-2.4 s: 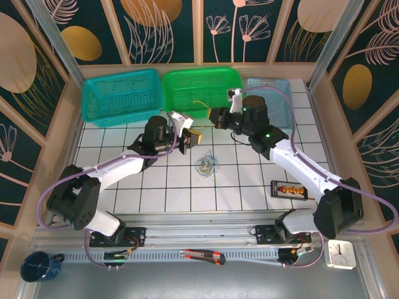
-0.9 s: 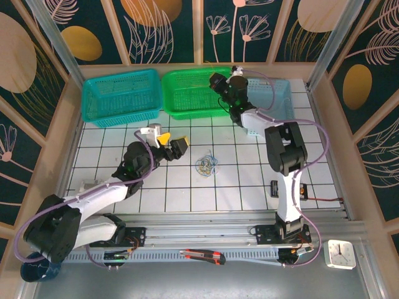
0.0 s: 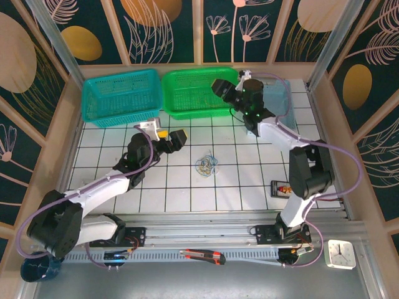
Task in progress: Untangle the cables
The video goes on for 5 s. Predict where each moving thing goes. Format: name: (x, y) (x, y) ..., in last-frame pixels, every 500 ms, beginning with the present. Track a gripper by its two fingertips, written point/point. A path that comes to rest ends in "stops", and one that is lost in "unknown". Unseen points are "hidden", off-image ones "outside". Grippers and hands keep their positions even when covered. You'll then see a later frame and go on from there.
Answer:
blue cable: (208, 164) (208, 164) (208, 164) (208, 164) (206, 159) (204, 152) (205, 151) (205, 151) (205, 150) (205, 135) (206, 123)
white cable: (206, 166) (206, 166) (206, 166) (206, 166) (204, 161) (203, 155) (202, 155) (202, 156) (202, 156) (200, 157) (199, 159)
tangled multicolored cable bundle: (206, 166) (206, 166) (206, 166) (206, 166) (204, 161) (203, 155) (202, 155) (202, 156) (202, 156) (200, 157) (199, 158)
robot's left gripper: (167, 132)/(184, 130) (170, 140)/(186, 138) (174, 134)/(190, 132) (175, 122)/(191, 120) (175, 126)/(191, 124) (174, 142)/(190, 141) (180, 146)/(194, 147) (188, 151)/(202, 153) (197, 152)/(202, 153) (193, 163)/(196, 164) (191, 161)/(199, 162)
robot's right gripper: (214, 83)/(222, 88) (209, 141)/(219, 144) (211, 155)/(221, 156) (211, 159)/(216, 159) (211, 151)/(211, 151) (207, 139)/(207, 139) (204, 141)/(204, 141) (204, 141)/(204, 141) (202, 137)/(202, 137) (211, 112)/(211, 112) (213, 116)/(213, 116)

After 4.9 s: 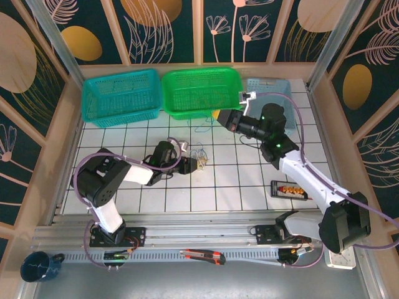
blue cable: (205, 123) (208, 123) (207, 121) (202, 119) (198, 117) (197, 118) (195, 119) (195, 119) (206, 119) (213, 121) (199, 122)
robot's left gripper: (192, 162)/(197, 163) (185, 154)/(198, 157) (179, 132)/(188, 126) (185, 117)/(182, 109) (185, 113)/(181, 107) (183, 119)/(179, 111) (184, 118)/(181, 111) (182, 114)/(181, 112) (181, 112)/(181, 112) (174, 104)/(174, 104) (179, 93)/(179, 93)
robot's right gripper: (213, 114)/(213, 114) (218, 117)/(218, 117) (220, 114)/(220, 114) (219, 108)/(219, 108) (212, 111)/(212, 111) (212, 109)/(212, 109) (207, 111)/(207, 111) (207, 111)/(207, 111) (221, 111)/(221, 111) (232, 119)/(232, 119) (221, 124)/(221, 125)

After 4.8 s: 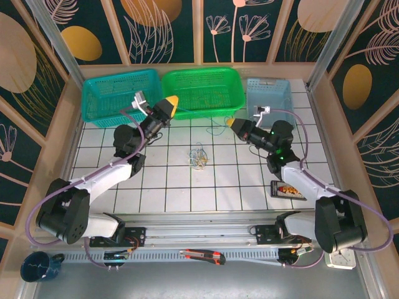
blue cable: (211, 123) (180, 121) (200, 117) (193, 112) (194, 112) (194, 112) (196, 111) (196, 109) (196, 108) (193, 100) (183, 90)
robot's left gripper: (176, 97)/(176, 97) (182, 92)/(182, 92) (183, 85)/(183, 85) (184, 80)/(184, 80) (186, 79)/(186, 79) (185, 78)/(185, 78) (185, 77)/(185, 77) (185, 77)/(185, 77) (184, 76)/(184, 76) (171, 51)/(171, 51) (158, 48)/(158, 48)
robot's right gripper: (228, 122)/(228, 122) (218, 123)/(220, 126) (220, 123)/(222, 128) (209, 125)/(210, 132) (204, 122)/(203, 129) (198, 120)/(196, 127) (197, 118)/(195, 124) (192, 117)/(190, 122) (189, 120)/(189, 120) (198, 130)/(198, 130) (211, 113)/(210, 119)

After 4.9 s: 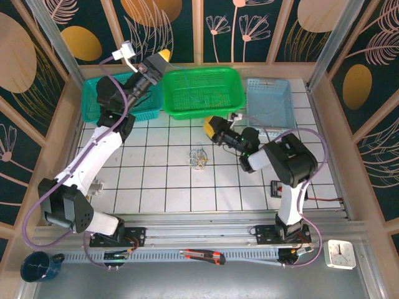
blue cable: (194, 93) (138, 78) (126, 90) (123, 97) (123, 99) stops
robot's left gripper: (167, 51)/(167, 51) (127, 33)/(127, 32) (110, 37)/(110, 37) (113, 52)/(115, 51) (103, 60)/(118, 51) (119, 83)/(130, 73) (151, 131)/(160, 123) stops
robot's right gripper: (206, 119)/(205, 125) (217, 110)/(218, 118) (220, 110)/(225, 115) (220, 122)/(230, 125) (218, 129)/(228, 131) (208, 141)/(220, 142) (197, 143)/(209, 143) (195, 145)/(205, 144) (193, 147)/(202, 147) (198, 148)/(198, 148) (197, 136)/(197, 136)

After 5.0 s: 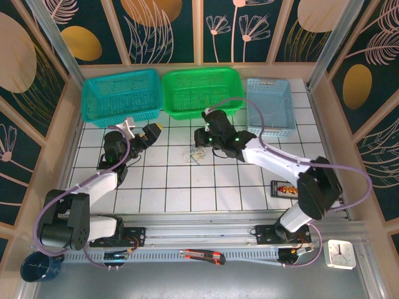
white cable: (197, 152) (198, 150) (199, 147) (200, 146) (200, 145) (199, 146) (198, 144) (194, 132) (194, 132) (193, 129) (198, 115)
tangled multicolored cable bundle: (196, 155) (197, 155) (198, 155) (199, 154) (199, 154) (199, 154) (198, 152) (193, 146) (194, 145) (194, 146) (196, 154)
robot's left gripper: (152, 134)/(160, 126) (163, 136)/(171, 130) (176, 141)/(184, 134) (182, 141)/(189, 134) (186, 141)/(192, 134) (190, 139)/(193, 135) (192, 132)/(192, 132) (191, 106)/(192, 106) (191, 106)/(191, 106) (192, 102)/(192, 102) (187, 76)/(187, 76)
robot's right gripper: (197, 135)/(197, 135) (203, 133)/(203, 133) (202, 132)/(203, 132) (202, 131)/(202, 131) (202, 132)/(202, 132) (202, 131)/(202, 131) (209, 138)/(209, 138) (209, 150)/(216, 152) (202, 136)/(212, 136) (186, 126)/(195, 125) (198, 144)/(201, 144)

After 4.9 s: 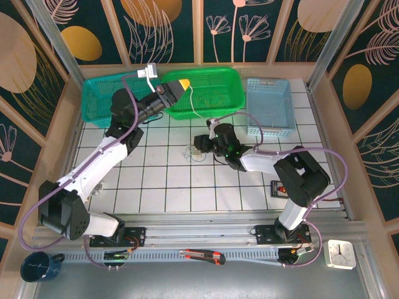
white cable: (198, 116) (198, 108) (199, 106) (199, 111) (197, 114) (199, 114) (201, 116) (201, 121) (202, 123) (212, 117) (264, 103)
robot's left gripper: (188, 82)/(188, 82) (183, 60)/(183, 60) (181, 53)/(181, 53) (184, 65)/(184, 65) (185, 68)/(185, 68) (185, 68)/(185, 68) (188, 74)/(188, 74) (194, 84)/(194, 84) (197, 88)/(197, 88) (193, 89)/(201, 88) (186, 98)/(195, 97)
robot's right gripper: (195, 139)/(199, 139) (197, 147)/(203, 148) (197, 149)/(205, 150) (198, 140)/(208, 141) (205, 135)/(215, 136) (204, 135)/(215, 136) (217, 119)/(229, 119) (199, 113)/(212, 109) (189, 110)/(199, 106) (206, 99)/(206, 99) (261, 78)/(261, 78)

